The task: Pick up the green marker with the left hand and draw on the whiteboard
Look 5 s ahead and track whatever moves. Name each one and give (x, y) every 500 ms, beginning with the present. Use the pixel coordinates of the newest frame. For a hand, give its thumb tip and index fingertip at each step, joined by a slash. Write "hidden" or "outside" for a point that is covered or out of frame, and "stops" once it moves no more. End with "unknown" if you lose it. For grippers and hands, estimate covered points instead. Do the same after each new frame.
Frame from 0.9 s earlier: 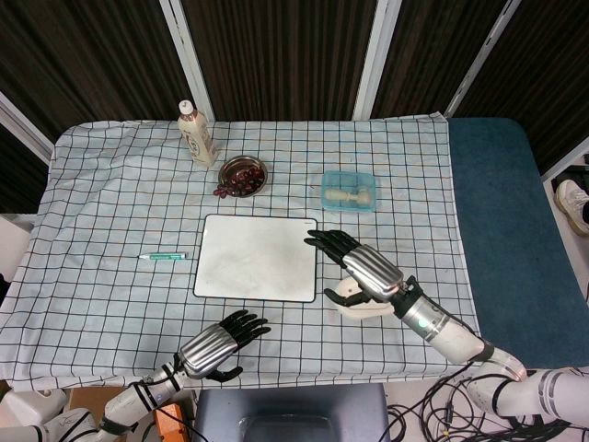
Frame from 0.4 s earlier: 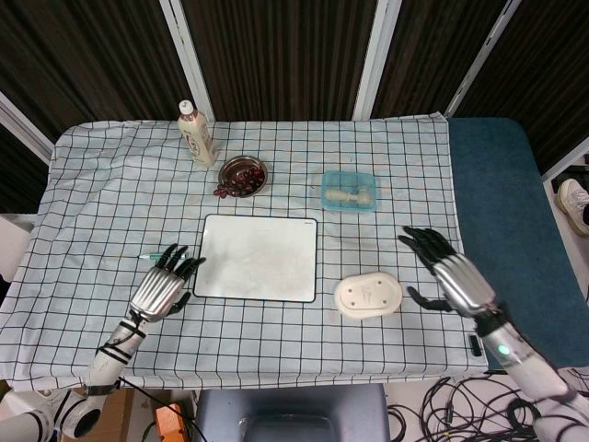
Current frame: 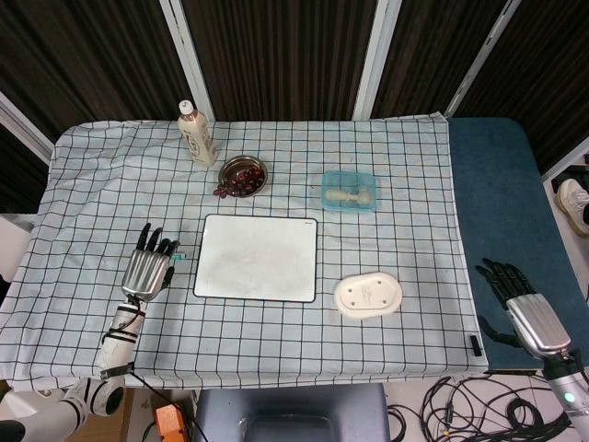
green marker: (163, 256) (163, 256) (163, 256) (163, 257) (164, 256) (189, 260) (227, 264) (252, 266) (258, 268) (251, 269) (246, 268)
left hand: (172, 267)/(178, 241) (171, 263)/(175, 242) (172, 262)/(176, 244) (172, 262)/(175, 244) (173, 259)/(176, 243) (198, 260)/(199, 248) (237, 263)/(233, 254) (261, 268)/(260, 259) (267, 271)/(265, 262) (260, 272)/(259, 262) (255, 270)/(253, 261)
right hand: (480, 318)/(476, 267) (480, 320)/(476, 269) (482, 323)/(477, 272) (481, 325)/(475, 275) stops

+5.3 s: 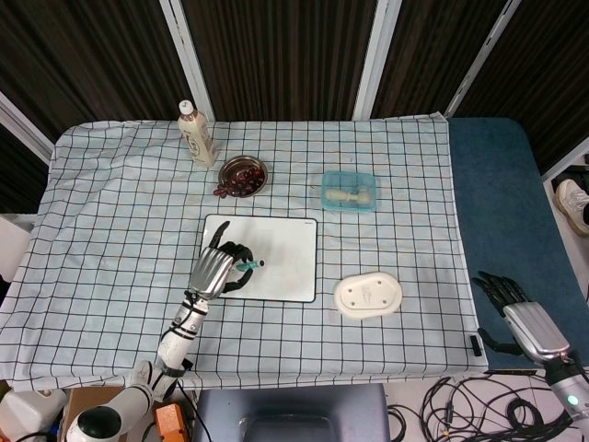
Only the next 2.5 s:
green marker: (243, 267) (263, 277) (260, 275) (250, 273) (239, 268) (214, 249)
left hand: (251, 270)/(249, 261) (272, 281)/(272, 272) (269, 280)/(269, 270) (258, 277)/(258, 267) (246, 271)/(245, 262) (222, 254)/(222, 244)

